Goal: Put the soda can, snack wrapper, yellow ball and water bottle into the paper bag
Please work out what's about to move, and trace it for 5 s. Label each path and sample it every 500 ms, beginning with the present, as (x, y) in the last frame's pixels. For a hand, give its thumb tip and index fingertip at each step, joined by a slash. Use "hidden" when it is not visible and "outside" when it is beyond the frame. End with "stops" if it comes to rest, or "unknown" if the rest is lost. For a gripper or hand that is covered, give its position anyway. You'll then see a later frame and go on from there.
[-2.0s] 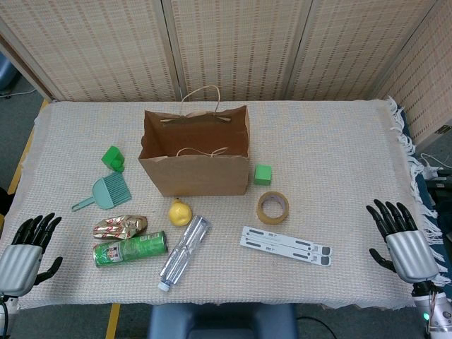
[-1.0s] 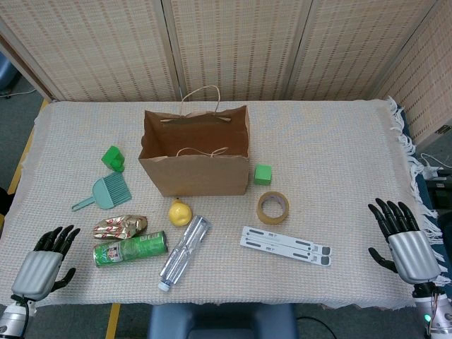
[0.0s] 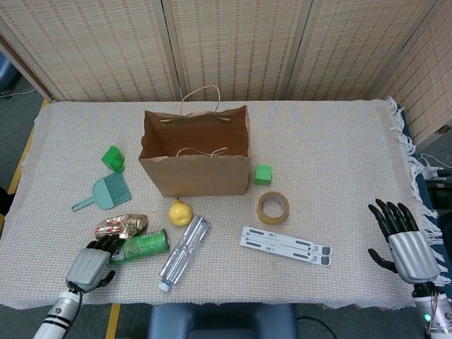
green can: (133, 248) (138, 248) (141, 246) (126, 234) (89, 188) (110, 150) (155, 131) (188, 138) (204, 158) (207, 162) (207, 162)
left robot hand: (114, 272)/(124, 240) (128, 272)/(140, 234) (133, 263)/(142, 232) (118, 251)/(124, 220) (84, 210)/(83, 175) (104, 169)/(106, 135) (154, 146)/(162, 115) (177, 148)/(193, 119) (142, 146)/(158, 103) (52, 160)/(47, 117) (96, 232)/(106, 194)
right robot hand: (369, 249)/(369, 206) (369, 250)/(369, 206) (368, 250)/(368, 206) (367, 249)/(367, 205) (365, 250)/(365, 205) (364, 250)/(364, 205) (364, 250)/(364, 205) (364, 250)/(364, 205) (364, 251)/(364, 205) (362, 251)/(362, 206) (360, 252)/(359, 207)

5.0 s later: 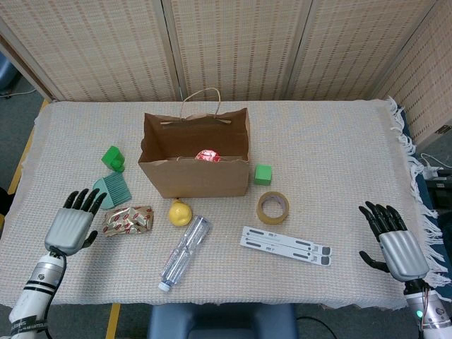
gold and red snack wrapper: (128, 220) (128, 220) (127, 226) (120, 221) (72, 160) (100, 120) (166, 124) (189, 145) (189, 155) (184, 163) (184, 165)
left robot hand: (96, 232)/(106, 194) (112, 233)/(123, 200) (109, 234)/(116, 210) (102, 231)/(107, 213) (63, 179)/(54, 162) (87, 141)/(78, 121) (146, 142)/(143, 123) (169, 151)/(170, 119) (143, 150)/(143, 112) (76, 163)/(72, 129) (85, 212)/(92, 182)

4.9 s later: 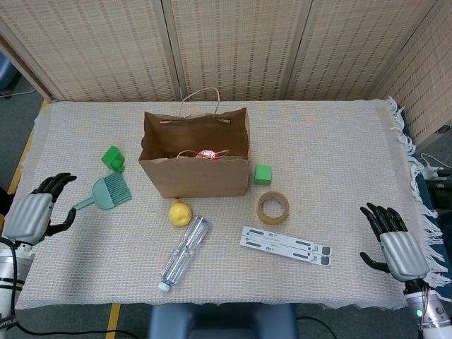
yellow ball: (180, 213) (180, 213) (180, 213) (180, 212) (173, 208) (148, 196) (90, 152) (147, 137) (207, 144) (220, 140) hidden
left robot hand: (74, 209)/(76, 177) (130, 226)/(154, 199) (160, 225)/(183, 207) (179, 223)/(199, 209) (173, 218)/(190, 203) (145, 208)/(161, 190) (96, 165)/(99, 135) (153, 152)/(158, 120) (210, 158)/(220, 129) (221, 155)/(233, 123) (214, 152)/(227, 114)

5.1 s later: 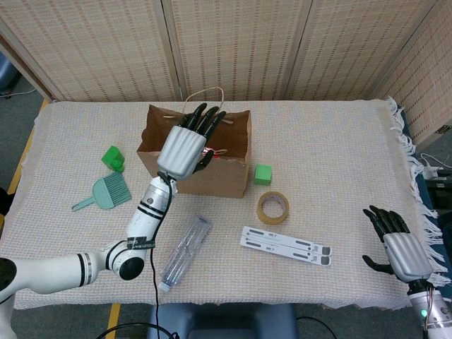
clear water bottle: (185, 253) (185, 253) (185, 253) (185, 253) (186, 254) (187, 255) (188, 256) (189, 256) (170, 238) (119, 172) (102, 134)
left robot hand: (212, 151)/(225, 112) (129, 165)/(135, 128) (118, 212)/(137, 193) (151, 256)/(170, 250) (170, 270)/(189, 267) (180, 279)/(199, 281) (186, 278)/(207, 278) (181, 277)/(203, 273) (163, 263)/(181, 254) (125, 203)/(137, 182) (115, 169)/(121, 127)

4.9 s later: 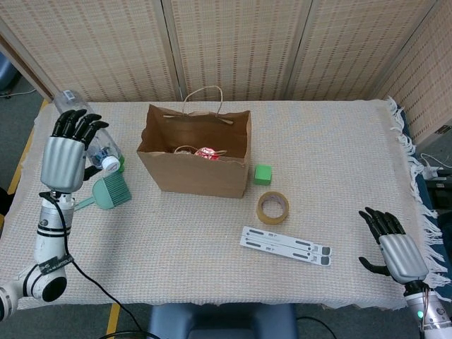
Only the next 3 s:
clear water bottle: (88, 131) (160, 147) (197, 159) (218, 153) (224, 153) stops
left robot hand: (101, 167)/(108, 125) (172, 176)/(174, 135) (199, 190)/(211, 150) (213, 175)/(212, 131) (166, 176)/(160, 131) (110, 198)/(103, 156) (69, 230)/(66, 193)

